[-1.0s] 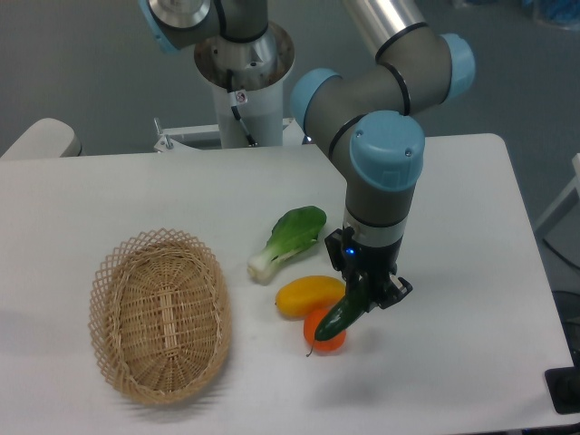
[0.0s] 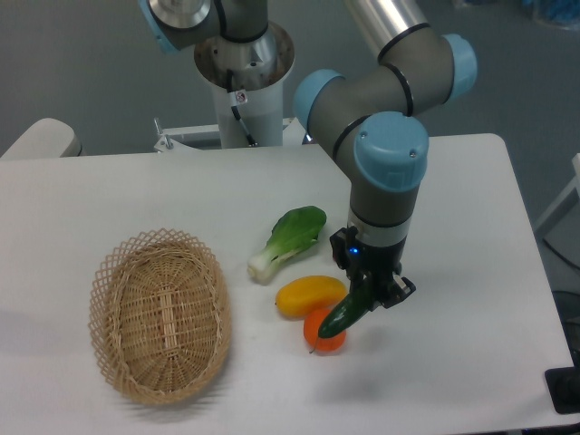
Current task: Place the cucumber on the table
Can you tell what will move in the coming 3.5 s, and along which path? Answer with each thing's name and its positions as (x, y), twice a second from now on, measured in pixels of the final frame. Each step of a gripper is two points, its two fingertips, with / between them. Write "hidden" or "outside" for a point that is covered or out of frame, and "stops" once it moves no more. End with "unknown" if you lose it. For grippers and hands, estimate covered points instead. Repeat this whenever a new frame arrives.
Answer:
green cucumber: (353, 306) (391, 297) (401, 297) (404, 287) (403, 285) (403, 290) (406, 291) (408, 292)
gripper: (369, 306)/(356, 294) (412, 293)/(401, 281) (413, 298)/(405, 285) (425, 291)/(419, 278) (414, 280)/(404, 268) (432, 293)/(397, 260) (433, 313)/(389, 282) (431, 318)/(383, 285)

